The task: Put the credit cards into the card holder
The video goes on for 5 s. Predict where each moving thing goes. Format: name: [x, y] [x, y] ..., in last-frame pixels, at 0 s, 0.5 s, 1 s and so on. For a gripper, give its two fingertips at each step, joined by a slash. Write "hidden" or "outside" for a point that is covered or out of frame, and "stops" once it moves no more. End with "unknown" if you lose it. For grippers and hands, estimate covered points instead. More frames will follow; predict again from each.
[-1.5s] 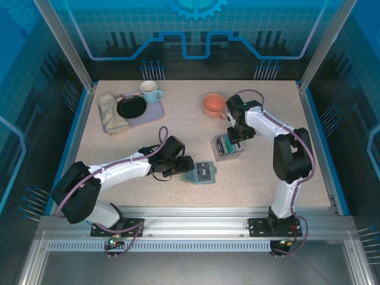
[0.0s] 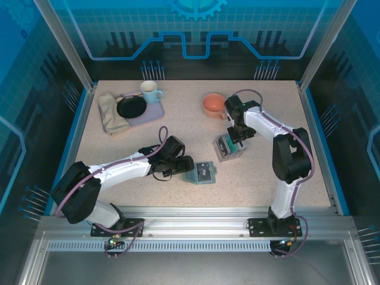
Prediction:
white card with black stripe: [239, 143] [239, 143] [240, 143] [241, 142] [242, 141] [239, 137] [233, 130] [223, 130] [211, 133] [208, 134] [207, 135]
robot's left gripper: [175, 170]/[190, 167] [175, 170]/[190, 167] [175, 170]/[190, 167] [175, 170]/[190, 166] [175, 170]/[190, 166] [175, 170]/[190, 166] [173, 169]/[188, 165] [188, 149]/[199, 141] [203, 141]/[207, 136] [204, 138]/[204, 137] [202, 139]/[202, 139]
robot's right gripper: [237, 141]/[245, 138] [239, 140]/[247, 137] [241, 140]/[248, 137] [242, 139]/[247, 137] [243, 137]/[247, 136] [244, 136]/[245, 135] [241, 132]/[242, 132] [219, 133]/[219, 133] [213, 133]/[213, 133] [212, 135]/[214, 136] [212, 136]/[212, 136]

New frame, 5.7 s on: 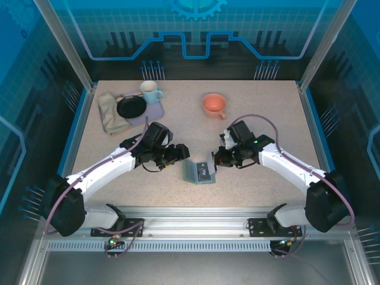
white card with black stripe: [212, 163] [215, 167] [216, 169] [215, 168] [215, 167] [215, 167] [213, 167] [207, 167] [202, 169] [199, 169] [198, 168]
robot's left gripper: [174, 163]/[188, 157] [180, 172]/[189, 169] [183, 172]/[185, 171] [183, 174]/[184, 173] [183, 173]/[185, 173] [183, 173]/[185, 173] [183, 174]/[185, 174] [184, 174]/[185, 174] [182, 175]/[184, 175] [175, 175]/[181, 174] [175, 176]/[182, 174]
robot's right gripper: [215, 162]/[215, 162] [213, 169]/[213, 169] [220, 167]/[220, 167] [218, 167]/[218, 167] [217, 167]/[217, 167] [217, 168]/[217, 168] [215, 168]/[216, 168] [212, 166]/[212, 166] [203, 170]/[203, 170] stops

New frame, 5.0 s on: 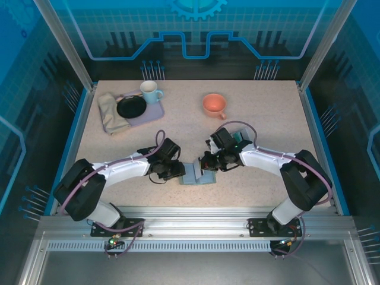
white card with black stripe: [198, 168] [198, 170] [197, 171] [194, 174] [188, 175] stops
robot's left gripper: [175, 176]/[182, 174] [178, 178]/[179, 177] [178, 178]/[179, 177] [178, 177]/[179, 177] [178, 177]/[179, 177] [179, 177]/[179, 177] [179, 177]/[179, 177] [179, 177]/[179, 177] [176, 175]/[181, 174] [179, 164]/[189, 161] [188, 164]/[199, 161]
robot's right gripper: [202, 167]/[202, 167] [201, 170]/[202, 170] [202, 171]/[202, 171] [199, 174]/[199, 174] [193, 176]/[195, 176] [196, 177]/[198, 177] [194, 176]/[196, 177] [206, 177]/[208, 176] [219, 150]/[227, 149] [228, 143]/[236, 140] [228, 145]/[235, 141]

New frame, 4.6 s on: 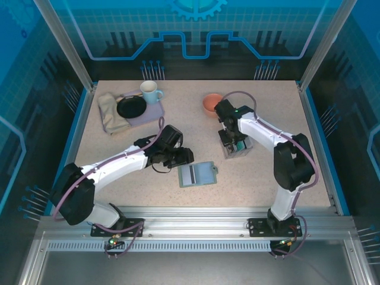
black VIP card: [229, 145] [229, 145] [230, 144] [232, 144] [232, 142] [227, 138] [218, 137] [209, 136] [203, 149] [198, 162] [195, 171]
robot's left gripper: [181, 163]/[191, 160] [189, 164]/[200, 162] [190, 165]/[200, 162] [190, 165]/[200, 162] [190, 165]/[200, 162] [190, 163]/[201, 160] [197, 149]/[203, 141] [202, 143]/[205, 139] [204, 141]/[204, 140] [191, 156]/[191, 156] [190, 173]/[190, 173]
robot's right gripper: [228, 142]/[236, 139] [228, 144]/[235, 141] [231, 143]/[237, 139] [232, 141]/[236, 139] [234, 139]/[235, 139] [233, 135]/[233, 135] [220, 138]/[220, 138] [215, 135]/[215, 135] [214, 137]/[215, 138] [211, 160]/[221, 162] [208, 173]/[221, 172]

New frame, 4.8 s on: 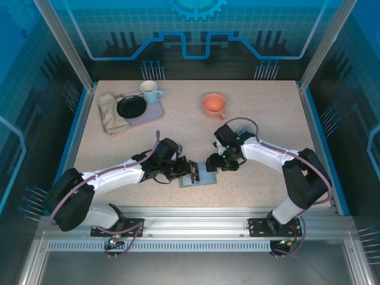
black VIP card: [194, 170] [197, 171] [200, 172] [202, 172] [204, 173] [202, 174] stops
robot's left gripper: [191, 171]/[191, 171] [191, 173]/[191, 173] [196, 174]/[196, 174] [201, 174]/[201, 173] [198, 174]/[202, 172] [194, 176]/[195, 176] [195, 175]/[195, 175] [192, 175]/[192, 175] [185, 173]/[188, 171] [189, 176]/[191, 175] [194, 178]/[196, 177]
robot's right gripper: [210, 170]/[223, 170] [210, 174]/[220, 173] [213, 173]/[217, 173] [214, 172]/[216, 172] [215, 172]/[216, 172] [213, 172]/[215, 172] stops

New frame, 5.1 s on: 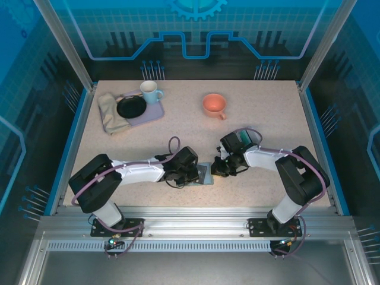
robot's left gripper: [194, 179]/[196, 178] [190, 178]/[194, 177] [190, 180]/[193, 179] [194, 180]/[196, 180] [191, 176]/[196, 175] [190, 179]/[195, 178] [198, 180]/[202, 179] [186, 175]/[197, 176] [191, 178]/[201, 185] stops

